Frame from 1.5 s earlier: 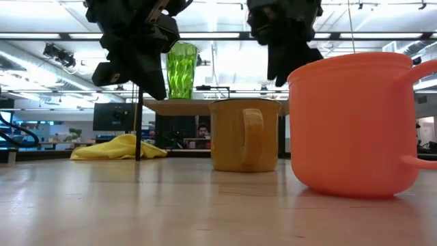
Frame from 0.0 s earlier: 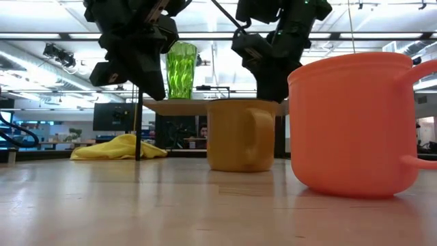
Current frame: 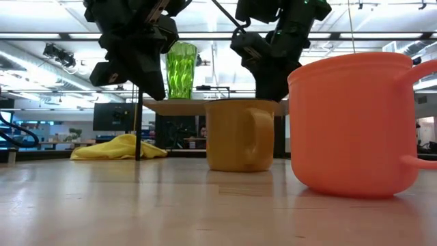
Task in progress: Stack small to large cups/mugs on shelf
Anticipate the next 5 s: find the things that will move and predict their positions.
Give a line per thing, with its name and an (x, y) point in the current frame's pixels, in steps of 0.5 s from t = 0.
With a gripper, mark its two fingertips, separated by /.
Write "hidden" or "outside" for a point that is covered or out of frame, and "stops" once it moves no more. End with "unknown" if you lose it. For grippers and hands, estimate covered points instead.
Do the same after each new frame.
mustard-brown mug: (241, 135) (243, 128) (244, 121) (247, 87) (247, 55) (238, 57) (228, 66) (227, 78) (223, 82) stops
robot's left gripper: (160, 100)/(161, 100) (160, 101)/(161, 100) (147, 102)/(148, 100) (138, 104)/(139, 103) (140, 103)/(141, 102) (142, 102)/(143, 101) (142, 102)/(144, 101) (143, 102)/(145, 101) (149, 98)/(151, 97) stops
robot's right gripper: (261, 114)/(263, 114) (259, 112)/(260, 113) (265, 103)/(266, 104) (261, 73)/(262, 73) (264, 43)/(264, 43) (253, 45)/(254, 45) (242, 60)/(243, 61) (243, 68)/(243, 68) (238, 74)/(238, 74) (239, 74)/(241, 76) (240, 69)/(245, 72)

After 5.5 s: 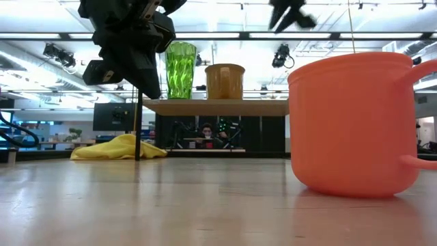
coral-orange plastic mug: (356, 125) (356, 125) (356, 125) (356, 125) (356, 125) (356, 125) (341, 127) (308, 132) (301, 134) stops
robot's left gripper: (155, 99)/(155, 98) (157, 100)/(159, 98) (165, 94)/(166, 93) (170, 90)/(172, 89) (161, 81)/(162, 78) (196, 93)/(198, 90) (304, 83)/(305, 81) (297, 115)/(297, 114) (299, 110)/(300, 109) (258, 90)/(260, 87) (231, 99)/(234, 97)
robot's right gripper: (271, 28)/(275, 33) outside outside outside/(386, 6) outside outside (402, 109)/(403, 117) (344, 115)/(346, 119) (339, 102)/(340, 106) (364, 13)/(365, 19) (365, 11)/(367, 16)

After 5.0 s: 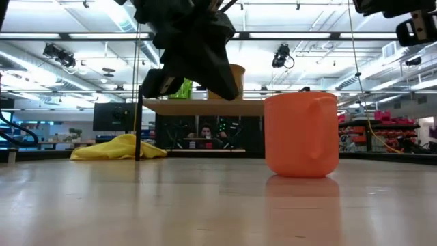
coral-orange plastic mug: (301, 134) (301, 134) (301, 134) (301, 134) (301, 134) (301, 134) (301, 134) (301, 134) (303, 134) (309, 127) (317, 120)
robot's left gripper: (231, 99)/(234, 97) (219, 106)/(220, 105) (217, 107)/(219, 106) (217, 108)/(219, 106) (209, 113)/(210, 112) (208, 114)/(208, 113) stops
robot's right gripper: (365, 11)/(367, 16) (350, 39)/(352, 43) (352, 77)/(359, 87) (334, 74)/(340, 81) (328, 79)/(334, 86) (322, 73)/(329, 82) (320, 79)/(328, 88) (316, 91)/(324, 98) (321, 111)/(329, 117) (319, 115)/(323, 117) (325, 117)/(326, 117)

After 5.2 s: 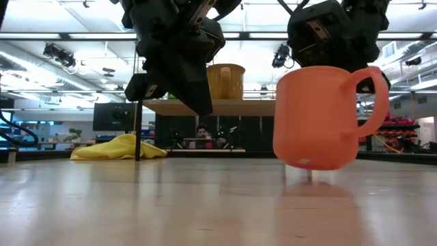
coral-orange plastic mug: (321, 117) (318, 88) (309, 54) (291, 53) (278, 67) (274, 83) (270, 86) stops
robot's right gripper: (328, 113)/(328, 113) (328, 96)/(328, 96) (318, 59)/(318, 59) (304, 52)/(304, 52) (286, 61)/(286, 61) (284, 76)/(284, 76) (280, 81)/(280, 81) (280, 80)/(280, 80) (281, 81)/(281, 81) (280, 81)/(283, 82) (279, 78)/(285, 79)

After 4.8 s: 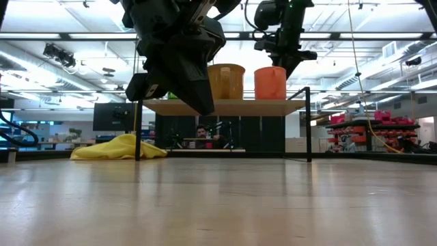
robot's left gripper: (207, 115)/(208, 114) (207, 115)/(208, 114) (206, 115)/(209, 113) (207, 114)/(208, 114) (216, 109)/(218, 106) outside outside outside outside outside outside
robot's right gripper: (280, 81)/(284, 82) (281, 69)/(287, 70) (291, 46)/(297, 48) (301, 7)/(305, 11) outside outside outside outside outside outside outside

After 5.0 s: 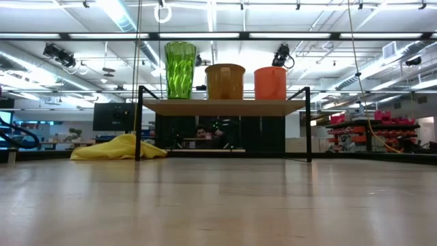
robot's left gripper: outside outside outside outside outside outside outside (104, 14)/(103, 11) (111, 49)/(111, 47) (113, 71)/(113, 70) (110, 37)/(109, 35)

